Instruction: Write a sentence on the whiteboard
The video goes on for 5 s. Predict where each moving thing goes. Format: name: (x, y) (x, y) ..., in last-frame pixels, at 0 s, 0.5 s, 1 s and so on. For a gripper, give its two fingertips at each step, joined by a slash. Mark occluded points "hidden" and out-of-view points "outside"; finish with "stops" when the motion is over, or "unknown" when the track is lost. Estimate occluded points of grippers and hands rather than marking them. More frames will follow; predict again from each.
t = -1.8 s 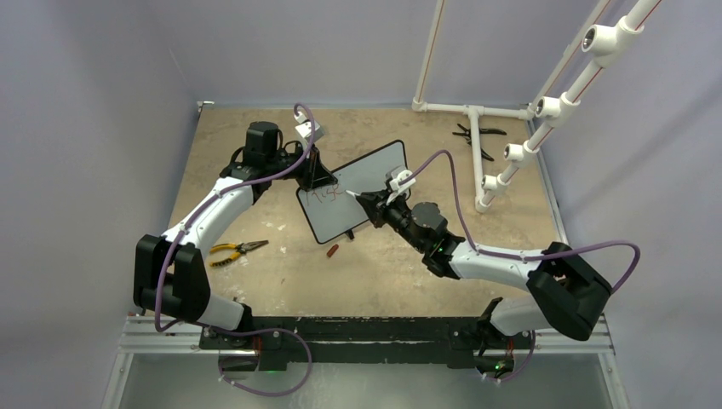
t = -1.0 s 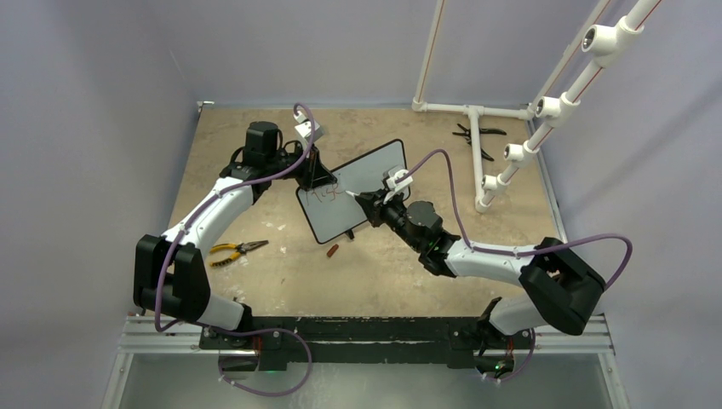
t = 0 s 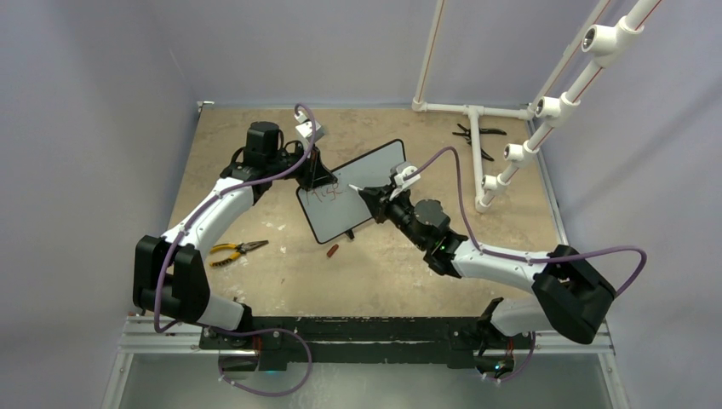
robot's right gripper: (361, 189)/(364, 188) (366, 178)/(368, 177) (362, 174)/(364, 173) (363, 185)/(365, 184) (362, 195)/(364, 194) (362, 192)/(363, 190) (360, 188)/(362, 186) (362, 185)/(364, 184) (370, 183)/(372, 183) (371, 184)/(373, 184) (368, 179)/(370, 178)

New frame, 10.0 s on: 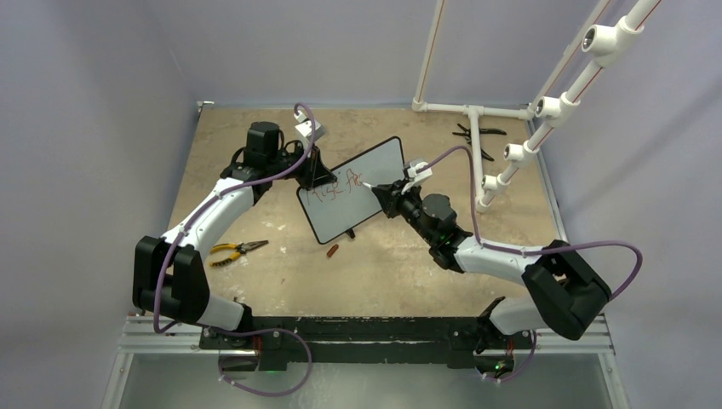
white marker with red ink: (377, 190) (381, 188) (380, 187) (381, 182) (380, 178) (381, 189) (382, 192) (386, 188) (391, 183) stops
robot's left gripper: (336, 178)/(337, 179) (336, 178)/(337, 179) (336, 178)/(337, 179) (336, 178)/(337, 179) (336, 178)/(337, 179) (336, 178)/(337, 179) (336, 178)/(337, 179) (336, 178)/(337, 178) (332, 172)/(341, 181) (336, 149)/(356, 167) (355, 154)/(369, 166)
robot's right gripper: (375, 186)/(377, 185) (378, 184)/(380, 183) (377, 183)/(380, 182) (380, 179)/(382, 178) (376, 174)/(378, 173) (377, 184)/(379, 183) (379, 187)/(381, 186) (381, 186)/(383, 185) (385, 182)/(387, 181) (394, 177)/(396, 176) (389, 175)/(391, 174)

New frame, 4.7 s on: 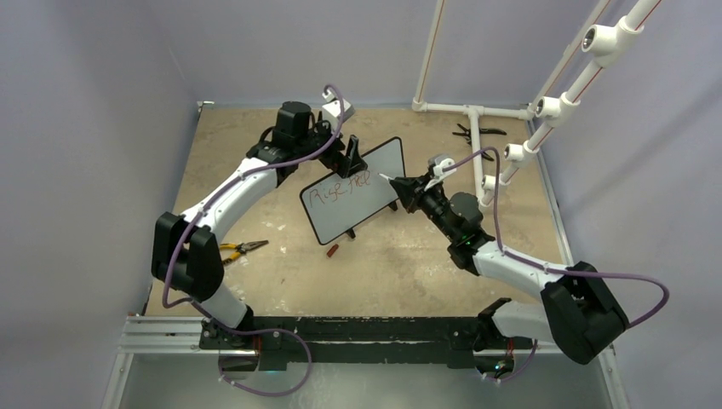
white marker with red ink: (395, 182) (390, 176) (391, 174) (395, 171) (396, 166) (394, 168) (395, 174) (396, 177) (397, 171) (398, 164) (400, 172)
robot's left gripper: (347, 147)/(367, 165) (359, 159)/(365, 164) (364, 163)/(365, 164) stops
robot's right gripper: (392, 178)/(394, 177) (388, 172)/(390, 171) (389, 171)/(391, 170) (394, 166)/(396, 166) (396, 160)/(398, 159) (392, 165)/(394, 164) (392, 172)/(394, 171) (393, 175)/(396, 175) (399, 167)/(401, 166) (397, 160)/(399, 159) (397, 167)/(399, 166)

